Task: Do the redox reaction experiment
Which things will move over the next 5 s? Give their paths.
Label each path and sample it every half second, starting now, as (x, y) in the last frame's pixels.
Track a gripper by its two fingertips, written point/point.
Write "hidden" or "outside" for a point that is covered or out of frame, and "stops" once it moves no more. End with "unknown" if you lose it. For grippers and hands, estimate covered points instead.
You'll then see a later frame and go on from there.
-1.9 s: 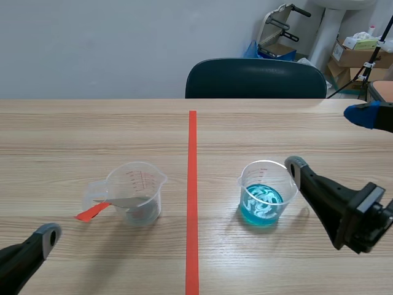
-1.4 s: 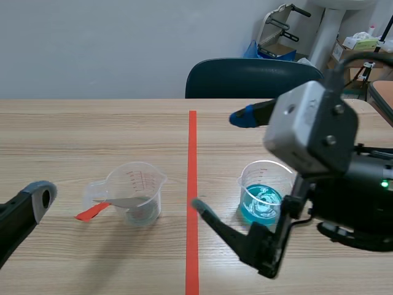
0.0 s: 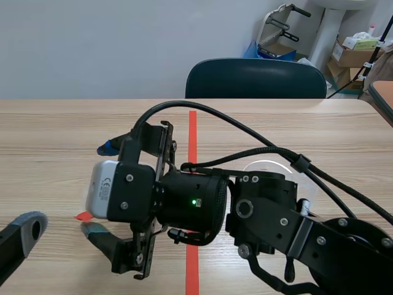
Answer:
metal strip with red tab: (120, 205) (119, 199) (118, 183) (113, 146) (95, 108) (92, 99) stops
robot's right gripper: (87, 215)/(103, 154) (94, 187)/(96, 181) (102, 160)/(103, 159) (94, 99)/(94, 97) (54, 33)/(55, 31) (55, 22)/(56, 20) stops

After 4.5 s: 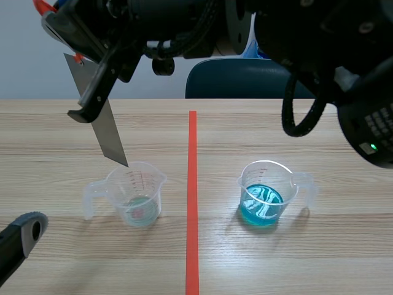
metal strip with red tab: (92, 99) (92, 99) (92, 99) (108, 97) (179, 104) (248, 110) (272, 116) (279, 121) (281, 118) (282, 116) (282, 116)
robot's right gripper: (54, 21)/(55, 20) (54, 21)/(55, 20) (54, 21)/(55, 20) (64, 15)/(65, 14) (164, 35)/(165, 34) (251, 44)/(251, 43) (284, 57)/(284, 56) (288, 52)/(288, 51) stops

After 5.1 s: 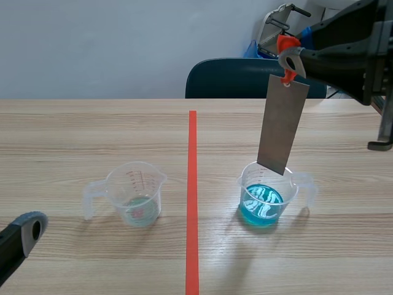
robot's left gripper: outside/(33, 213) outside/(33, 213) outside/(33, 213) outside/(33, 213) outside/(34, 215) outside/(37, 195) (86, 185)/(86, 185) (180, 168)/(180, 168) (233, 161)/(233, 161) (239, 161)/(239, 161) (236, 163)/(236, 163)

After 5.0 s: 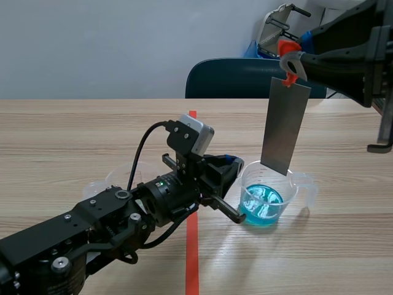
robot's left gripper: (238, 162)/(238, 162) (216, 188)/(216, 188) (188, 199)/(232, 252) (180, 196)/(229, 249) stops

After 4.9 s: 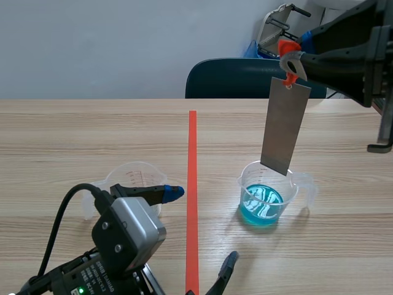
metal strip with red tab: (285, 117) (284, 116) (279, 141) (275, 165) (274, 173) stops
robot's right gripper: (289, 56)/(290, 55) (288, 55)/(288, 54) (289, 90)/(290, 89) (279, 132)/(279, 131) (280, 145)/(280, 144) stops

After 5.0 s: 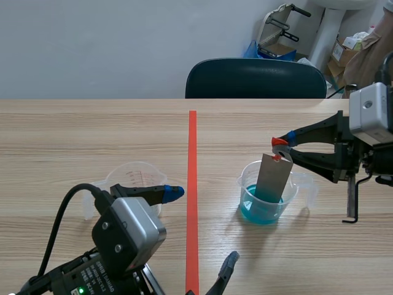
robot's right gripper: (278, 144)/(279, 143) (278, 144)/(279, 143) (278, 144)/(279, 143) (278, 144)/(279, 143) (278, 144)/(279, 143) (278, 144)/(279, 143) (278, 144)/(279, 143) (278, 144)/(279, 143) (278, 144)/(279, 143) (278, 144)/(278, 143) (284, 135)/(284, 134)

